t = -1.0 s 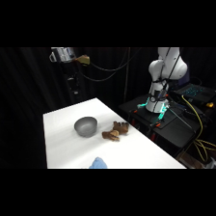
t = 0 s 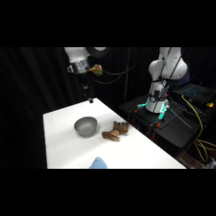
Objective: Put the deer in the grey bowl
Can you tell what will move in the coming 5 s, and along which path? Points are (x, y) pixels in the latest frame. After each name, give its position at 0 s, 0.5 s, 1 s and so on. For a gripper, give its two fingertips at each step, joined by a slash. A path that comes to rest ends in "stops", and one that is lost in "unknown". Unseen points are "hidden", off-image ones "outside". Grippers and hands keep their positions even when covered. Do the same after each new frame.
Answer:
brown plush deer: (116, 131) (116, 131) (116, 131) (117, 132) (117, 133) (117, 131) (109, 123) (94, 116) (82, 116) (78, 121) (78, 122)
gripper: (92, 96)/(91, 102) (100, 103)/(99, 110) (108, 114)/(108, 122) (111, 122)/(113, 130) (116, 129)/(119, 138) (117, 133)/(118, 135) (109, 118)/(109, 120) (95, 107)/(95, 109) (81, 113)/(80, 115) (78, 120)/(77, 122) (78, 113)/(75, 120)

